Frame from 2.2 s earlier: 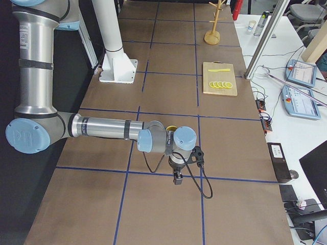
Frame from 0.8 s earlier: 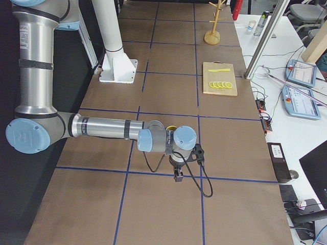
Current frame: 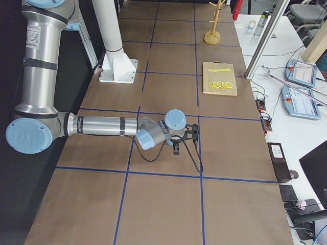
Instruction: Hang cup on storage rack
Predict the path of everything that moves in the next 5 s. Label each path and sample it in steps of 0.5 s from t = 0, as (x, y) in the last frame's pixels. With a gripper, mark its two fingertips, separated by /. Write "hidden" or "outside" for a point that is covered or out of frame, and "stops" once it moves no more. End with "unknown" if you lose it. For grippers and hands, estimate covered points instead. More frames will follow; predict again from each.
blue cup with yellow interior: (172, 135) (172, 135) (173, 129) (177, 111) (180, 93) (180, 76) (181, 70) (183, 69) (180, 69) stops
robot's right gripper: (177, 138)/(177, 154) (173, 129)/(173, 144) (170, 134)/(171, 146) (172, 135)/(173, 137) (180, 103)/(181, 104) (179, 76)/(178, 77) (180, 71)/(180, 71) (180, 71)/(180, 71) (178, 70)/(177, 71) (178, 68)/(175, 71) (187, 61)/(179, 70)

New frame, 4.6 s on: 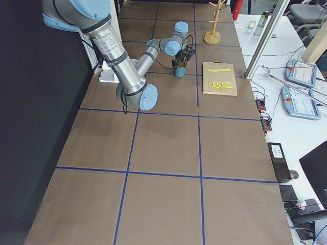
robot's left gripper: outside/(176, 2) (179, 4)/(177, 7) (184, 17)/(177, 18) (186, 31)/(179, 33) (183, 45)/(175, 48) (176, 54)/(168, 59) (175, 61)/(168, 66) (175, 63)/(169, 67) (176, 63)/(170, 68) (177, 64)/(171, 69) (177, 65)/(172, 69)
robot's right gripper: (179, 66)/(175, 70) (189, 63)/(181, 72) (194, 82)/(187, 93) (186, 108)/(182, 122) (185, 116)/(183, 131) stops

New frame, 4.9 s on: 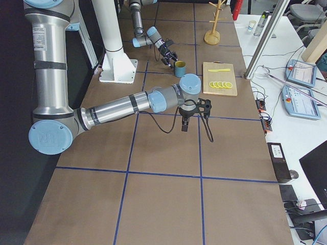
blue cup with yellow interior: (180, 69) (180, 69) (180, 68) (183, 65) (192, 56) (200, 46) (207, 36) (214, 28) (220, 20) (223, 16) (224, 13)
robot's left gripper: (177, 65)/(172, 69) (177, 66)/(173, 69) (177, 66)/(174, 69) (178, 66)/(176, 67) (187, 58)/(185, 59) (194, 48)/(194, 48) (203, 34)/(204, 33) (207, 26)/(208, 24) (213, 22)/(215, 20) (218, 17)/(220, 15) (219, 15)/(220, 12)

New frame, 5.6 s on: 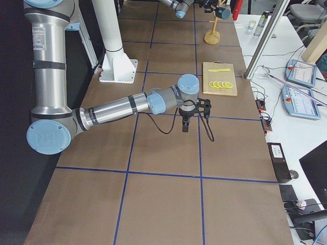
robot's left gripper: (217, 14)/(219, 12) (216, 13)/(218, 11) (214, 13)/(216, 11) (213, 14)/(215, 11) (212, 15)/(215, 11) (204, 16)/(211, 7) (197, 14)/(201, 9) (196, 13)/(196, 14) (195, 8)/(194, 13) (191, 3)/(190, 8) outside/(186, 4)
robot's right gripper: (187, 115)/(185, 130) (187, 115)/(186, 130) (187, 115)/(186, 130) (187, 115)/(186, 130) (187, 115)/(186, 130) (187, 115)/(186, 130) (187, 114)/(186, 129) (187, 114)/(186, 129) (185, 124)/(185, 139) (180, 139)/(181, 155) (180, 152)/(180, 169)

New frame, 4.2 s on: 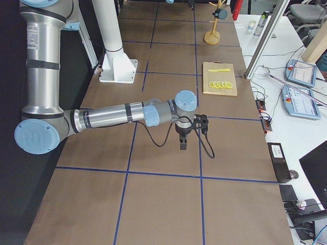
robot's left gripper: (194, 5)/(193, 11) (189, 2)/(189, 7) outside/(183, 1) outside outside outside outside/(181, 1) outside/(182, 1) outside/(182, 0) stops
robot's right gripper: (183, 130)/(184, 145) (180, 145)/(180, 162) (180, 153)/(182, 171) (184, 152)/(185, 170) (183, 152)/(185, 169) (182, 152)/(184, 169) (181, 153)/(183, 170) (180, 154)/(182, 171) stops

